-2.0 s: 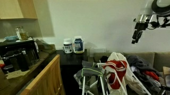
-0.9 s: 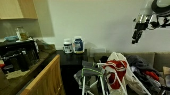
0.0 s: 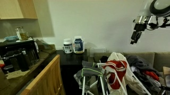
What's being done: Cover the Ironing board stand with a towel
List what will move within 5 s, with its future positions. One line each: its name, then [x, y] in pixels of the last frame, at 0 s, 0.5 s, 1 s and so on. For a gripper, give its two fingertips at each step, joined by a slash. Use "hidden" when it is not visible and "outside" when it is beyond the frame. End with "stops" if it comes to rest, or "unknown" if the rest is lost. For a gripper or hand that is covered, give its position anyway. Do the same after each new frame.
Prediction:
gripper: [135, 43]/[132, 44] [131, 46]/[126, 47] [126, 47]/[120, 47] [122, 47]/[115, 48] [119, 50]/[113, 51] [121, 52]/[114, 54] [125, 54]/[119, 56] [127, 56]/[122, 58] [126, 56]/[121, 59] [127, 56]/[123, 59] [124, 58]/[122, 59]

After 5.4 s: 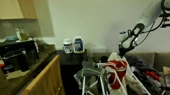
cream towel: [118, 73] [117, 71] [113, 65] [110, 60] [110, 58] [107, 57] [104, 54] [103, 52] [103, 50] [105, 47] [111, 46]
gripper: [122, 58]/[122, 58] [117, 53]/[117, 53] [111, 41]/[111, 41] [109, 31]/[109, 31] [110, 26]/[109, 26] [105, 25]/[105, 25] [103, 23]/[102, 22] [105, 17]/[105, 17] [108, 13]/[108, 13] [117, 11]/[117, 11] [133, 16]/[134, 15]

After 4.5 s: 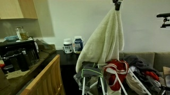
cream towel: [104, 47] [110, 46] [123, 47] [129, 54] [130, 56] [125, 59] [126, 63] [127, 62] [130, 63] [133, 66] [132, 69]
gripper: [116, 11]/[116, 10] [132, 15]/[133, 15] [158, 21]/[161, 21] outside outside [154, 42]/[157, 43] [164, 58]/[167, 60] outside outside outside outside

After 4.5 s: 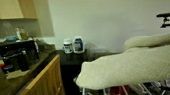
cream towel: [133, 66] [132, 69] [132, 72] [127, 75] [120, 78] [118, 79] stops
gripper: outside outside outside outside outside [137, 23]/[169, 14] [117, 37]/[120, 39] [117, 42]/[116, 44] [118, 47]/[115, 49] [115, 51]/[111, 54] [113, 53]/[108, 55]

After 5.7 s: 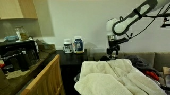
gripper: [117, 55]/[111, 58] [121, 53]/[114, 56] [123, 55]/[116, 58] [125, 58]/[118, 60] [124, 59]/[118, 61] [122, 61]/[119, 62] [121, 61]/[121, 62] [119, 57]/[118, 58] [118, 54]/[118, 54] [124, 52]/[124, 52] [138, 54]/[138, 55]

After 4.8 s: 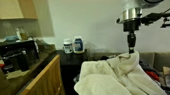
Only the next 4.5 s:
cream towel: [119, 77] [121, 77] [125, 78] [124, 78] [117, 80] [115, 80] stops
gripper: [131, 53]/[131, 54] [153, 56]/[154, 57] outside outside outside [151, 50]/[166, 54] [136, 48]/[142, 52] [128, 44]/[128, 46] [127, 42]/[124, 45] [129, 41]/[124, 44]

